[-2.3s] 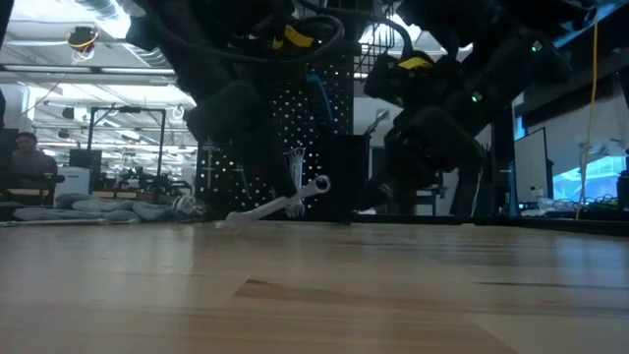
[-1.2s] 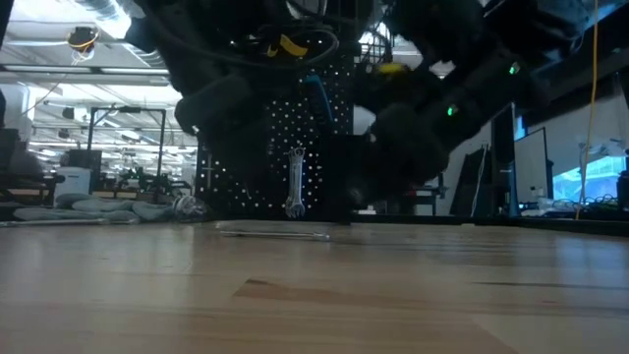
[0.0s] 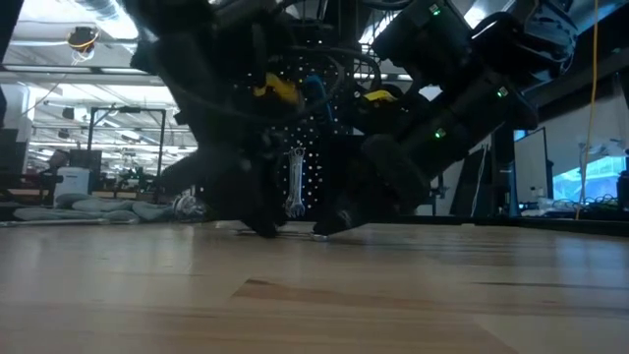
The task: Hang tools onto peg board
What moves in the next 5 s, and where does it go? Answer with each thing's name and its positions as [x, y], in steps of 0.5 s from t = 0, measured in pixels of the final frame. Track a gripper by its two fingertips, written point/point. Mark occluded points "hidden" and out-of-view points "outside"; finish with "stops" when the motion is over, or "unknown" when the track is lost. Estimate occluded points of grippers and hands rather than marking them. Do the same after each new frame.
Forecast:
silver combination wrench: [279, 233] [296, 234] [312, 236] [314, 236] stops
left gripper: [160, 189]/[272, 236] [179, 220]/[298, 237] [183, 221]/[311, 238] [173, 225]/[309, 239] [161, 230]/[304, 240] [162, 233]/[301, 237] [171, 235]/[300, 231] [180, 236]/[299, 225] [246, 239]/[308, 230] [291, 242]/[314, 234] [248, 240]/[314, 235]
right gripper: [314, 234]/[319, 231] [314, 234]/[319, 231] [317, 235]/[322, 232] [329, 225]/[335, 221] [344, 212]/[350, 207] [347, 214]/[369, 205] [341, 225]/[392, 209] [336, 237]/[415, 214] [333, 238]/[414, 220] [331, 239]/[414, 226] [330, 238]/[415, 228]

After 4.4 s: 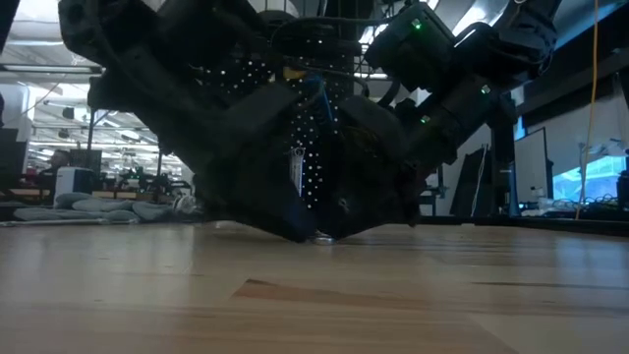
silver combination wrench: [316, 237] [317, 235] [318, 234] [318, 234] [318, 235] [310, 231] [285, 222] [289, 89] [248, 24] [244, 20] [252, 15]
left gripper: [300, 242]/[314, 234] [256, 240]/[314, 235] [213, 238]/[313, 236] [186, 236]/[310, 236] [187, 235]/[307, 238] [222, 235]/[306, 234] [287, 235]/[291, 223] [304, 88]/[300, 76] [267, 20]/[261, 10] [259, 18]/[253, 8] [263, 15]/[258, 6]
right gripper: [331, 239]/[414, 225] [330, 239]/[415, 228] [330, 238]/[416, 230] [328, 238]/[416, 233] [327, 238]/[415, 236] [331, 233]/[410, 227] [339, 222]/[401, 203] [372, 91]/[435, 104] [300, 54]/[366, 108] [275, 29]/[339, 90] [267, 25]/[339, 96]

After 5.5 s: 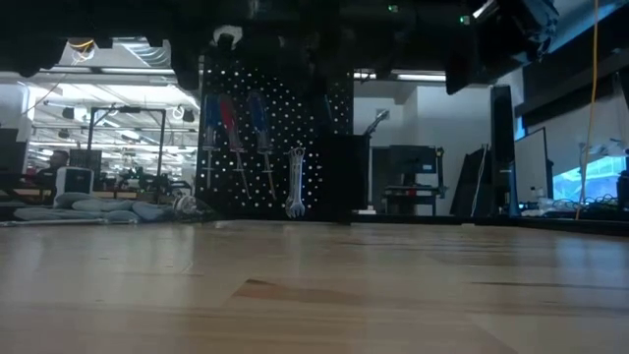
silver combination wrench: [241, 20] [263, 50] [285, 81] [294, 113] [294, 145] [295, 178] stops
left gripper: [258, 18]/[248, 8] [209, 50]/[235, 25] [160, 82]/[221, 42] [135, 104]/[211, 60] [127, 118]/[203, 79] [118, 132]/[195, 97] [117, 133]/[195, 98] [120, 140]/[196, 118] [102, 182]/[116, 177] [60, 211]/[77, 215] [54, 218]/[66, 222]
right gripper: [246, 35]/[258, 41] [268, 77]/[278, 83] [291, 119]/[298, 124] [299, 151]/[306, 155] [299, 176]/[305, 180] [298, 202]/[304, 205] [297, 197]/[319, 211] [332, 148]/[352, 157] [381, 120]/[466, 132] [390, 140]/[407, 155] [391, 144]/[395, 159]

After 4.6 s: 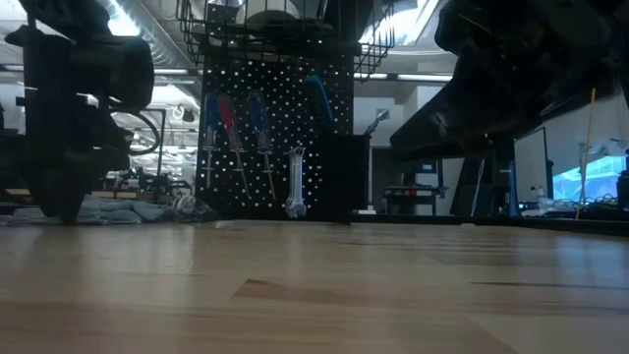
silver combination wrench: [44, 222] [42, 221] [56, 204] [109, 170] [254, 128] [297, 162] [292, 164] [289, 167] [289, 171] [295, 168] [298, 169]
silver combination wrench: [83, 221] [95, 223] [94, 225] [85, 226] stops
clear safety glasses: [195, 208] [202, 209] [206, 210] stops
left gripper: [51, 216]/[70, 222] [55, 218]/[65, 222] [69, 208]/[75, 207] [117, 178]/[123, 171] [257, 126]/[263, 119] [296, 162]/[303, 154] [292, 162]/[298, 156] [287, 166]/[293, 160] [286, 170]/[291, 164] [291, 166]/[296, 160] [289, 170]/[297, 162]

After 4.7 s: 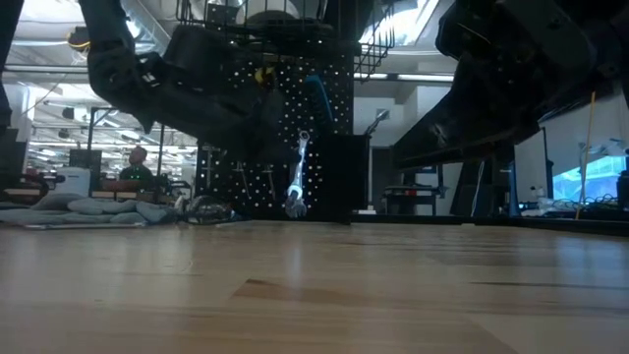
silver combination wrench: [299, 165] [297, 171] [295, 177] [305, 181] stops
silver combination wrench: [85, 226] [85, 226] [85, 226] [85, 226] [85, 226] [85, 226] [115, 230] [119, 238] [103, 239] [86, 239] [77, 240]
left gripper: [294, 163]/[299, 157] [286, 175]/[295, 166] [277, 186]/[291, 174] [259, 195]/[289, 189] [169, 201]/[184, 196] [100, 228]/[107, 225] [148, 230]/[154, 226] [207, 216]/[216, 210] [130, 214]/[141, 209] [52, 213]/[65, 207] [3, 208]/[16, 204]
right gripper: [394, 149]/[397, 167] [394, 150]/[397, 168] [394, 150]/[397, 168] [394, 150]/[397, 168] [392, 149]/[396, 166] [391, 148]/[395, 165] [390, 147]/[394, 164] [381, 139]/[386, 154] [294, 154]/[300, 165] [207, 169]/[215, 176] [155, 191]/[163, 197]

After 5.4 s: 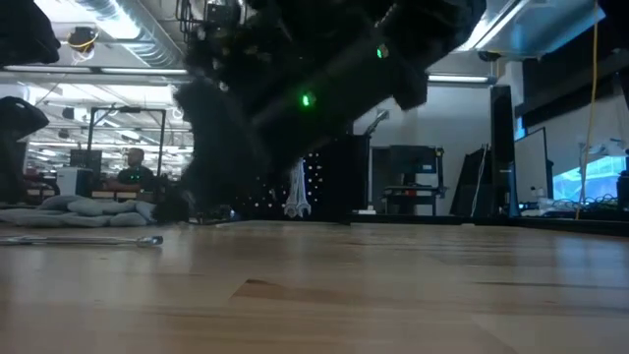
silver combination wrench: [77, 240] [77, 240] [79, 232] [79, 232] [86, 223] [94, 214] [125, 200] [192, 178] [259, 157] [276, 154] [278, 159]
left gripper: [5, 205]/[20, 201] [12, 202]/[28, 198] [22, 202]/[39, 204] [18, 245]/[57, 237] [42, 232]/[70, 224] [66, 219]/[83, 212] [108, 203]/[117, 197] [177, 183]/[185, 176] [246, 163]/[252, 156] [264, 161]/[269, 154] [266, 166]/[272, 159]
right gripper: [152, 217]/[160, 222] [141, 224]/[147, 227] [147, 232]/[155, 237] [147, 232]/[155, 237] [222, 197]/[231, 203] [296, 162]/[306, 168] [355, 144]/[365, 150] [389, 151]/[396, 158] [423, 159]/[428, 165] [420, 161]/[425, 167] [413, 163]/[418, 169]

